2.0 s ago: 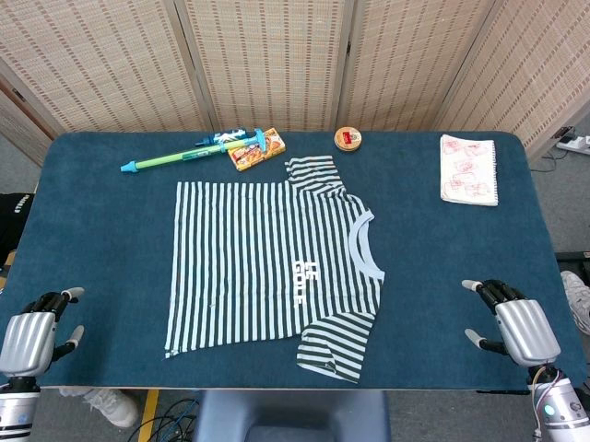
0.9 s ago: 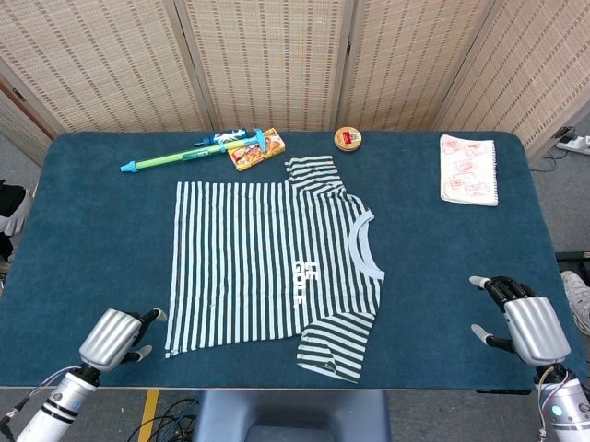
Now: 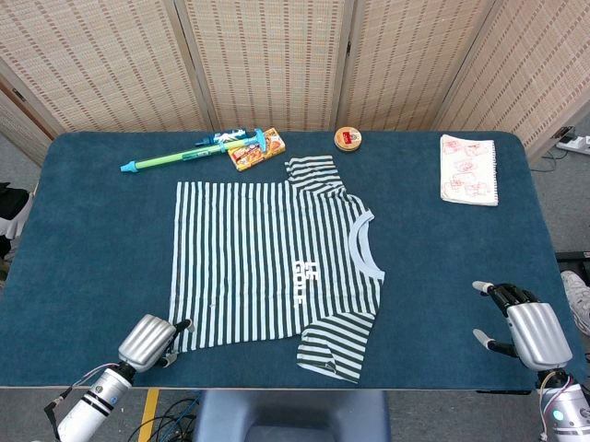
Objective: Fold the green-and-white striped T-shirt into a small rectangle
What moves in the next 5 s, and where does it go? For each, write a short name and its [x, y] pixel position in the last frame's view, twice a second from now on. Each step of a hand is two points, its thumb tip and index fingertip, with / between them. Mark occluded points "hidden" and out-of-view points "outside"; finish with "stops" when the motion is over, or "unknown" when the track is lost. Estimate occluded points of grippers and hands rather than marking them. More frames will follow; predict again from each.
left robot hand: [175, 356]/[192, 329] [180, 351]/[195, 321] [182, 346]/[193, 321] [183, 332]/[191, 320] [183, 326]/[190, 320] [182, 327]/[189, 321] [181, 325]/[187, 320] [181, 324]/[186, 320] [183, 321]/[188, 317] [183, 317]/[186, 312] [180, 321]/[184, 317]
right robot hand: [475, 331]/[474, 284] [476, 331]/[476, 285] [476, 331]/[475, 285] [474, 331]/[473, 284] [467, 331]/[465, 287] [432, 333]/[418, 301] [398, 330]/[383, 307] [379, 324]/[368, 306] [364, 321]/[355, 310] [353, 321]/[347, 315] [348, 339]/[338, 329]

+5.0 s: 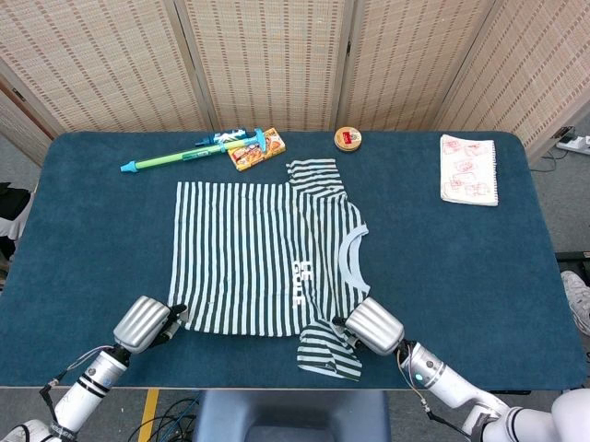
green-and-white striped T-shirt: [273, 262] [274, 278] [276, 301] [281, 319] [287, 335] [289, 348] [289, 355] [289, 337] [290, 324] [290, 320] [290, 311]
left robot hand: [180, 321]/[184, 317] [166, 339]/[170, 335] [163, 366]/[167, 361] [163, 388]/[168, 383] [162, 406]/[167, 401] [161, 424]/[167, 418] [162, 433]/[168, 427] [163, 394]/[170, 387] [177, 355]/[183, 349] [186, 321]/[193, 314] [186, 297]/[191, 290]
right robot hand: [348, 339]/[338, 329] [365, 355]/[355, 343] [377, 380]/[364, 369] [390, 403]/[377, 391] [402, 425]/[388, 413] [407, 440]/[393, 430] [406, 440]/[391, 439] [397, 419]/[384, 407] [386, 382]/[374, 370] [374, 346]/[362, 334] [372, 324]/[360, 311]

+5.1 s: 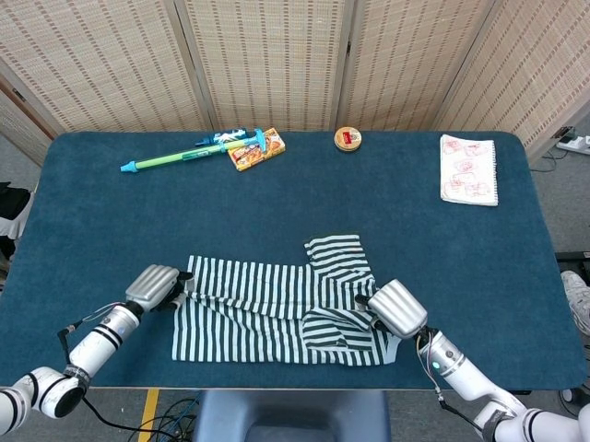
left robot hand: [185, 293]/[190, 285] [181, 282]/[185, 274] [183, 278]/[188, 269] [184, 276]/[190, 267] [183, 273]/[189, 259] [182, 274]/[192, 235] [170, 269]/[175, 221] [158, 267]/[160, 219] [153, 269]/[154, 221] [149, 268]/[149, 219] [147, 269]/[146, 220]
right robot hand: [372, 320]/[360, 307] [375, 310]/[363, 294] [376, 307]/[364, 289] [377, 306]/[365, 288] [378, 305]/[366, 285] [379, 304]/[367, 285] [377, 297]/[367, 279] [378, 289]/[368, 271] [380, 281]/[371, 256] [383, 286]/[366, 238] [380, 312]/[361, 278]

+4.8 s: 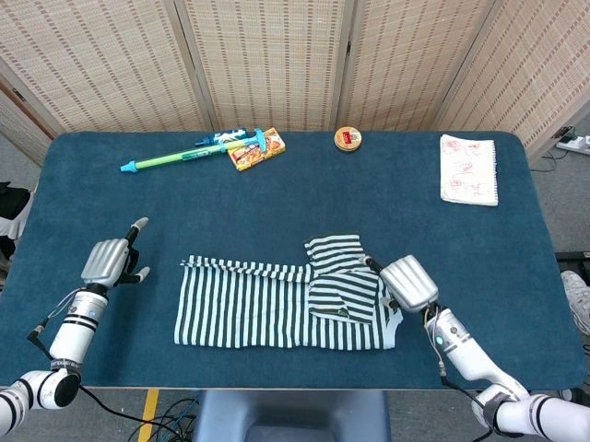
right robot hand: [383, 300]/[362, 260] [376, 329]/[360, 306] [366, 321]/[352, 305] [364, 319]/[355, 307] [368, 317]/[359, 306] [370, 325]/[360, 311] [365, 320]/[355, 306] [363, 316]/[356, 306] [365, 314]/[358, 304] [367, 307]/[360, 297] [368, 293]/[361, 282]

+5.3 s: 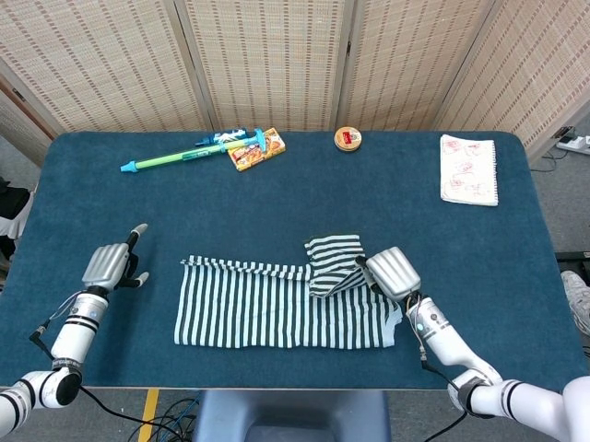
left robot hand: [147, 274]/[147, 225] [144, 275]/[144, 227] [141, 276]/[139, 227] [137, 277]/[135, 228] [137, 278]/[135, 230] [137, 279]/[135, 231] [139, 279]/[137, 231] [141, 279]/[139, 231] stops
right robot hand: [368, 277]/[360, 265] [366, 251]/[360, 239] [356, 235]/[349, 221] [354, 239]/[344, 206] [357, 246]/[347, 220] [357, 247]/[348, 226] [357, 247]/[348, 230] [356, 248]/[350, 237] [356, 256]/[349, 245] [360, 277]/[353, 268] [366, 292]/[360, 283]

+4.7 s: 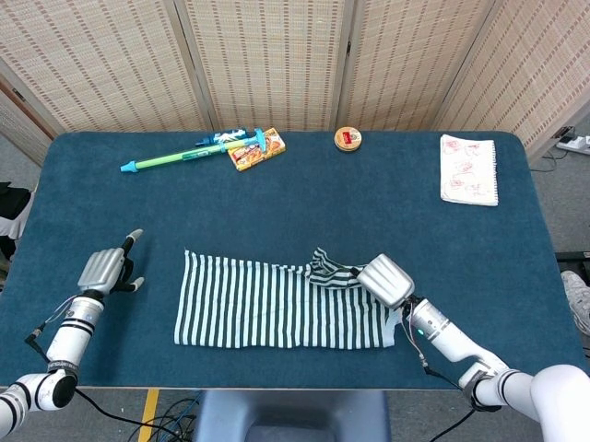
left robot hand: [143, 279]/[142, 231] [144, 278]/[144, 231] [145, 278]/[145, 230] [144, 279]/[147, 234] [152, 291]/[167, 259] [161, 298]/[183, 273] [173, 300]/[197, 278] [183, 299]/[206, 279] [189, 296]/[206, 282] [196, 294]/[205, 288] [197, 294]/[204, 290]
right robot hand: [360, 282]/[354, 274] [370, 298]/[363, 289] [375, 306]/[348, 279] [385, 282]/[355, 246] [400, 275]/[377, 241] [408, 273]/[389, 241] [412, 274]/[395, 241] [414, 273]/[398, 240] stops

